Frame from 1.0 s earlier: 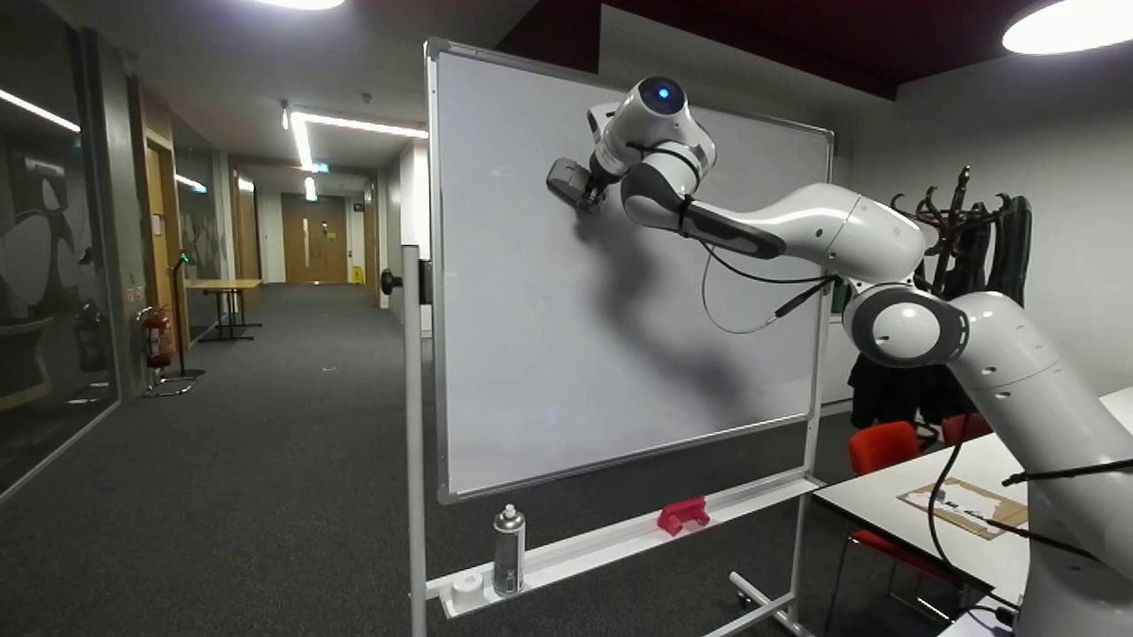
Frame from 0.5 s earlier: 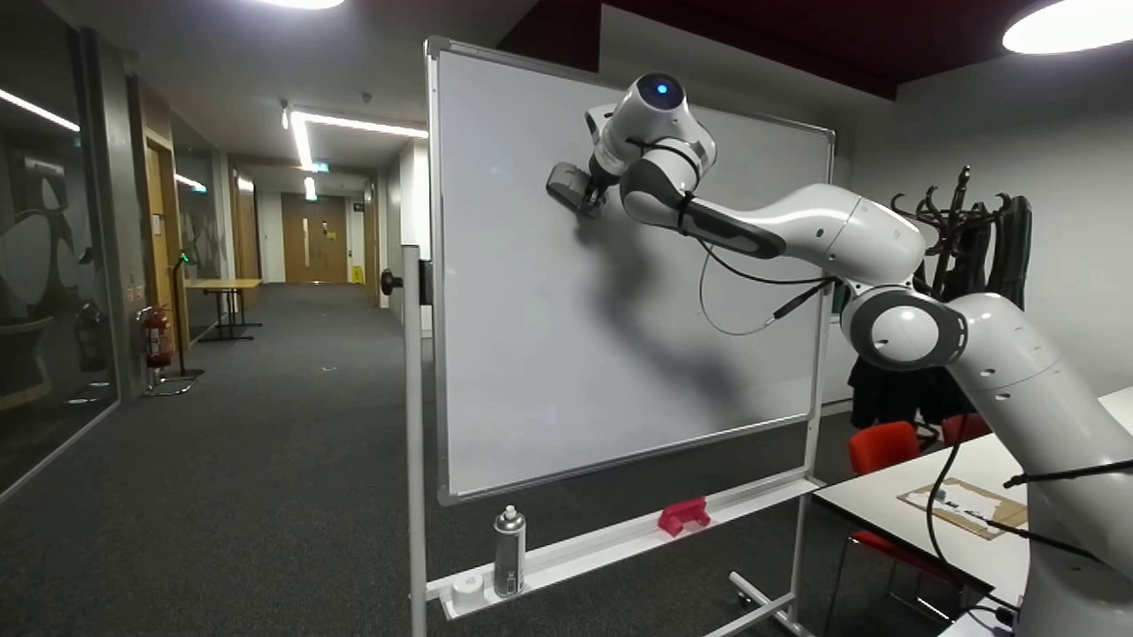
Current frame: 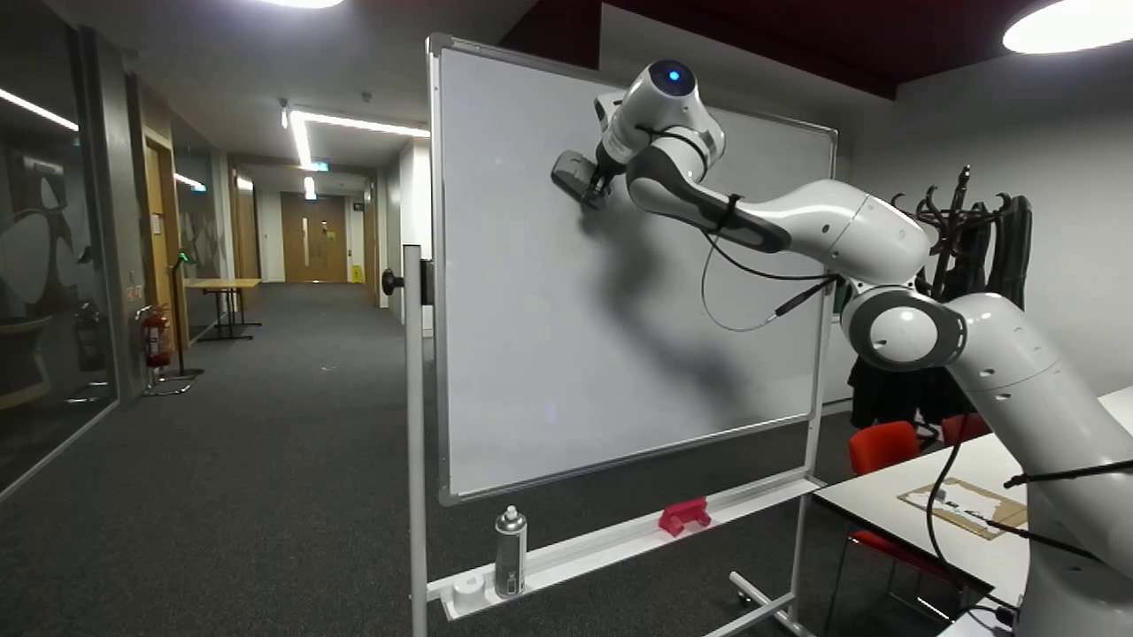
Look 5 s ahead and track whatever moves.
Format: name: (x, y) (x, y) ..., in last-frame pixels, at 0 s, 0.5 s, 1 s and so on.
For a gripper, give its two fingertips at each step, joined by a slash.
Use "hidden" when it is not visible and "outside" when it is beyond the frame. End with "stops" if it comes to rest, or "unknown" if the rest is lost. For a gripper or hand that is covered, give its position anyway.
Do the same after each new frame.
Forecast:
grey whiteboard eraser: (577, 177) (586, 160) (584, 154) (584, 150) (587, 158) (584, 167) (577, 177) (564, 177) (551, 177) (564, 179) (581, 182)
gripper: (598, 176)/(589, 196) (607, 157)/(597, 178) (605, 153)/(595, 175) (605, 147)/(595, 169) (609, 154)/(599, 176) (606, 166)/(596, 188) (598, 175)/(589, 196) (578, 177)/(567, 197) (569, 178)/(555, 195) (574, 180)/(558, 197) (598, 184)/(579, 198)

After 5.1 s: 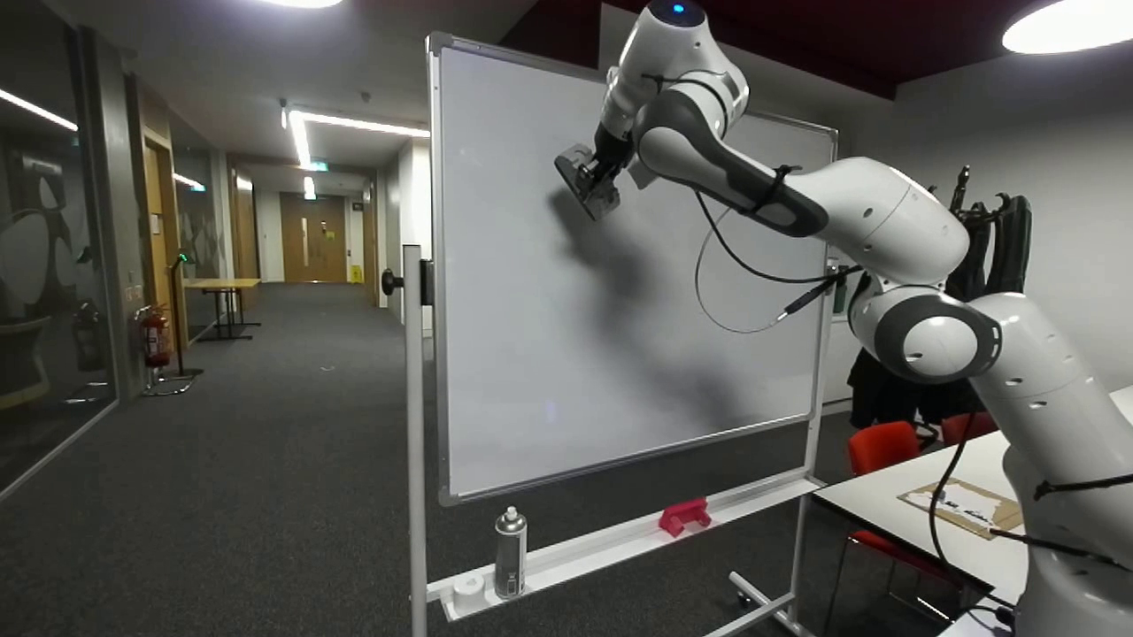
grey whiteboard eraser: (586, 182) (607, 181) (605, 184) (619, 202) (631, 197) (644, 190) (664, 193) (685, 186) (679, 194) (671, 203) (671, 203)
gripper: (605, 185)/(586, 198) (624, 185)/(602, 194) (623, 189)/(600, 198) (638, 209)/(614, 219) (649, 201)/(623, 209) (657, 196)/(630, 197) (681, 201)/(652, 200) (702, 196)/(673, 193) (702, 196)/(673, 193) (687, 212)/(659, 210) (687, 212)/(659, 211)

